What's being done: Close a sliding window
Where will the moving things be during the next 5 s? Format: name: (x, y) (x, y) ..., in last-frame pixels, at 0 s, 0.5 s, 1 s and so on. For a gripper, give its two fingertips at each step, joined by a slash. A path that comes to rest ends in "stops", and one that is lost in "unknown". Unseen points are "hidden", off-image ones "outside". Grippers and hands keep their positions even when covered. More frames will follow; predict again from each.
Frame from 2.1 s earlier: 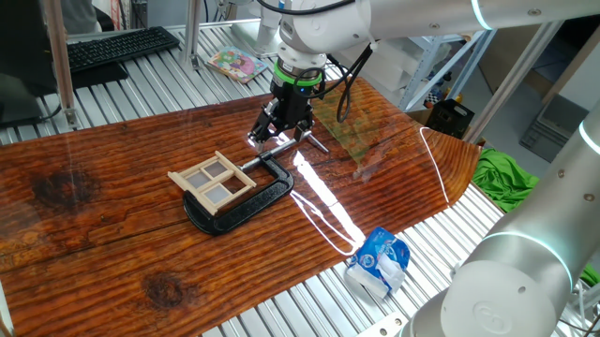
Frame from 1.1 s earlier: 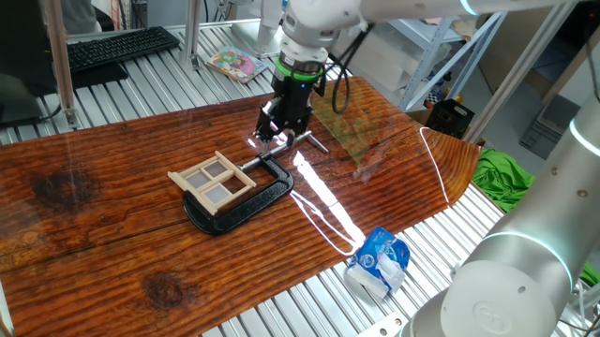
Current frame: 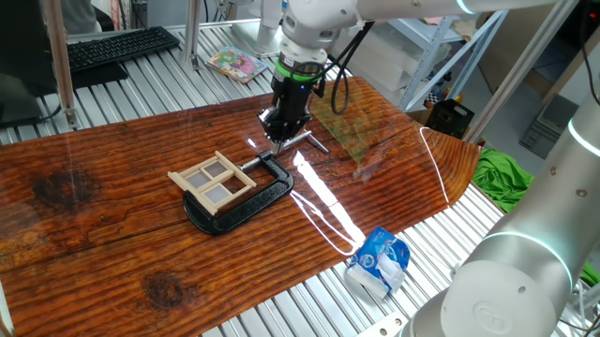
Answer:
gripper: (275, 151)/(275, 151) (272, 153)/(272, 153) (268, 158)/(268, 158) (263, 161)/(263, 161) (258, 165)/(258, 165) (244, 172)/(244, 172) (233, 173)/(233, 173) stops

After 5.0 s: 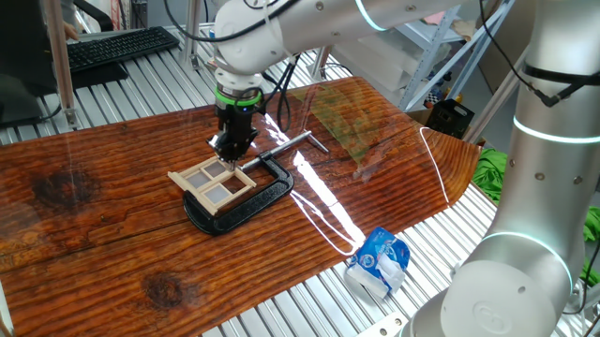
gripper: (231, 170)/(231, 170) (230, 170)/(230, 170) (230, 170)/(230, 170) (230, 171)/(230, 171) (222, 176)/(222, 176) (217, 180)/(217, 180) (215, 182)/(215, 182) (215, 183)/(215, 183) (215, 185)/(215, 185) (218, 187)/(218, 187) (219, 188)/(219, 188)

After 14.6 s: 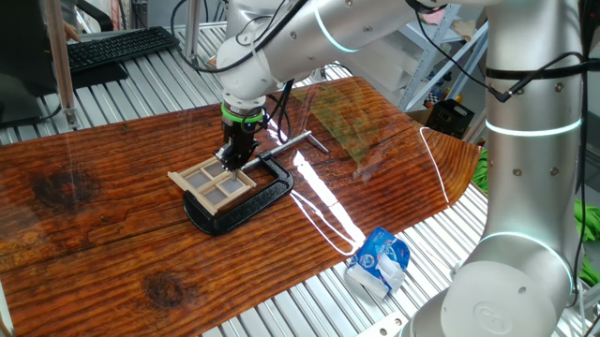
gripper: (232, 177)/(232, 177) (229, 179)/(229, 179) (226, 182)/(226, 182) (223, 186)/(223, 186) (221, 190)/(221, 190) stops

